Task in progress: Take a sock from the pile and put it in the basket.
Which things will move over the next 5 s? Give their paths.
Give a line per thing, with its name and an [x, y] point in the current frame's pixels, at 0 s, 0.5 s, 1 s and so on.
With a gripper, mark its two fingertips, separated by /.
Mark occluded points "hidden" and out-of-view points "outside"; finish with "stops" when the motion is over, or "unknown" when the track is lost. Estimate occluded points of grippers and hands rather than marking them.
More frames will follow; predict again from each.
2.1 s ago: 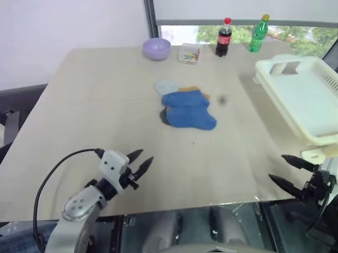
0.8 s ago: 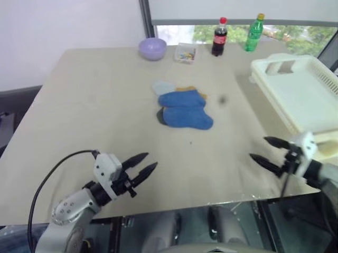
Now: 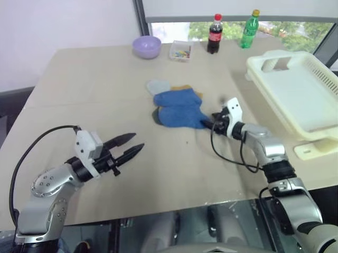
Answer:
blue sock: [183, 116] [185, 135] [189, 158] [193, 171] [194, 171] [193, 171] stops
blue sock: [178, 98] [178, 98] [179, 99] [179, 99] [180, 99] [178, 99] [173, 99] [172, 99] [172, 101] [179, 111] [189, 126]
left gripper: [136, 134]/[145, 143] [137, 136]/[145, 146] [138, 139]/[146, 149] [141, 140]/[149, 150] [142, 137]/[150, 147] [136, 124]/[145, 132] [133, 117]/[143, 124] [134, 118]/[144, 125] [135, 119]/[145, 126] [139, 123]/[148, 131] [144, 125]/[153, 133]
right gripper: [211, 114]/[201, 122] [209, 137]/[205, 141] [213, 159]/[212, 164] [224, 161]/[221, 175] [234, 130]/[227, 141] [211, 99]/[204, 105] [193, 103]/[190, 106] [189, 104]/[188, 106] [192, 106]/[191, 108] [196, 121]/[195, 123] [206, 137]/[205, 139]

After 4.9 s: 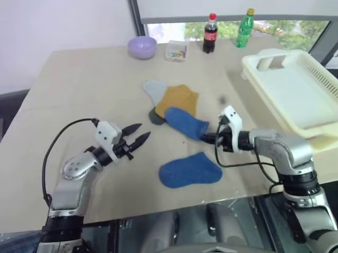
blue sock: [186, 124] [198, 137] [200, 138] [196, 139] [194, 139] [194, 137] [194, 136] [194, 135] [193, 146] [192, 158] [191, 167]
left gripper: [142, 124]/[151, 132] [152, 131]/[160, 140] [171, 136]/[179, 141] [172, 137]/[184, 146] [166, 134]/[180, 146] [159, 134]/[172, 141] [164, 136]/[170, 140] [168, 138]/[168, 139] [165, 149]/[166, 151] [161, 158]/[161, 160] [157, 166]/[158, 168]
right gripper: [201, 137]/[201, 139] [223, 138]/[222, 139] [223, 134]/[223, 136] [220, 139]/[220, 140] [219, 139]/[219, 141] [219, 138]/[218, 140] [218, 136]/[218, 138] [218, 135]/[217, 137] [218, 144]/[217, 146] [220, 157]/[219, 159] [221, 168]/[221, 170]

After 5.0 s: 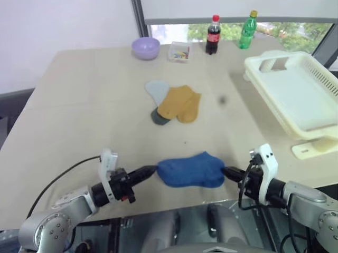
blue sock: [192, 172] [195, 172] [198, 172] [200, 171] [199, 168] [201, 154] [202, 155] [203, 155] [204, 155] [208, 153] [211, 155]
blue sock: [191, 167] [194, 168] [198, 168] [199, 168] [198, 165] [200, 151] [201, 152] [202, 152] [203, 152] [206, 150] [211, 153]
left gripper: [157, 166]/[158, 168] [163, 162]/[164, 164] [169, 158]/[169, 160] [173, 153]/[173, 155] [173, 152]/[173, 153] [172, 138]/[172, 139] [168, 138]/[169, 140] [181, 140]/[180, 142] [194, 142]/[191, 145] [202, 135]/[201, 138] [208, 135]/[207, 137]
right gripper: [221, 168]/[221, 170] [219, 159]/[216, 167] [216, 149]/[211, 165] [209, 152]/[206, 164] [208, 163]/[206, 170] [209, 150]/[208, 154] stops

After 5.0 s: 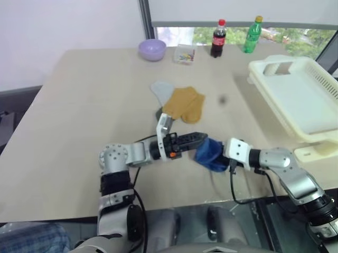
blue sock: [211, 155] [212, 158] [215, 162] [215, 163] [215, 162] [216, 161] [218, 162] [218, 161] [216, 162] [218, 157] [228, 131]
blue sock: [211, 153] [212, 155] [215, 160] [215, 160] [215, 159] [216, 159] [218, 160] [218, 159] [216, 160] [218, 155] [228, 129]
left gripper: [208, 135]/[207, 137] [221, 139]/[220, 141] [225, 140]/[223, 142] [224, 139]/[223, 142] [222, 136]/[220, 141] [215, 141]/[212, 146] [221, 156]/[217, 158] [220, 155]/[217, 157] [220, 154]/[217, 157] [216, 157]/[213, 153] [203, 138]/[211, 150]
right gripper: [210, 151]/[209, 157] [215, 142]/[212, 161] [235, 136]/[228, 160] [239, 141]/[229, 162] [227, 148]/[218, 164] [236, 150]/[222, 166] [242, 153]/[225, 167] [241, 155]/[224, 164] [224, 163]/[222, 166] [225, 157]/[224, 160] [236, 132]/[235, 134]

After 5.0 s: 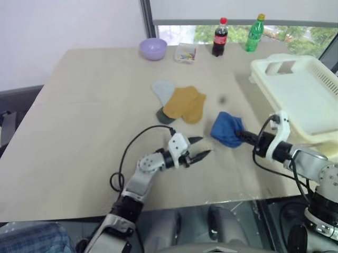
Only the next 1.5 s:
blue sock: [228, 131] [302, 93] [311, 110] [309, 110]
blue sock: [228, 129] [301, 92] [310, 108] [309, 107]
left gripper: [203, 138]/[211, 150] [229, 116]/[238, 129] [240, 104]/[250, 120] [232, 104]/[242, 119]
right gripper: [236, 132]/[235, 134] [311, 94]/[310, 96] [322, 103]/[321, 105] [320, 84]/[322, 90]

